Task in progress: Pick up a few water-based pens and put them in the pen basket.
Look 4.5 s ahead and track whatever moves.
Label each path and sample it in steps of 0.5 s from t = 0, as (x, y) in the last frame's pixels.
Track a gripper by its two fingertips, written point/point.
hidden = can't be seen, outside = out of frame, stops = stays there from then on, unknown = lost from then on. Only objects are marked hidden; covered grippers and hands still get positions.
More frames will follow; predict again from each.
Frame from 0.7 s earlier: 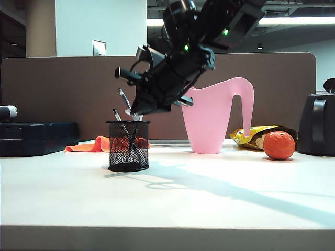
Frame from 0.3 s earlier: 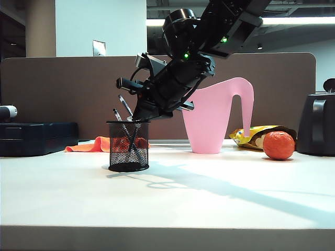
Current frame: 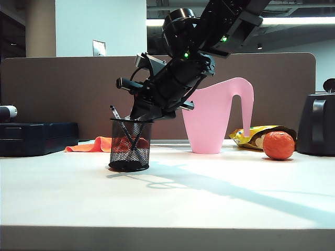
robot's right gripper: (130, 118)/(140, 121) (133, 120)/(139, 122) (131, 92)/(135, 94) (182, 55)/(183, 55) (271, 25)/(272, 26) (325, 14)/(327, 15) outside outside outside outside

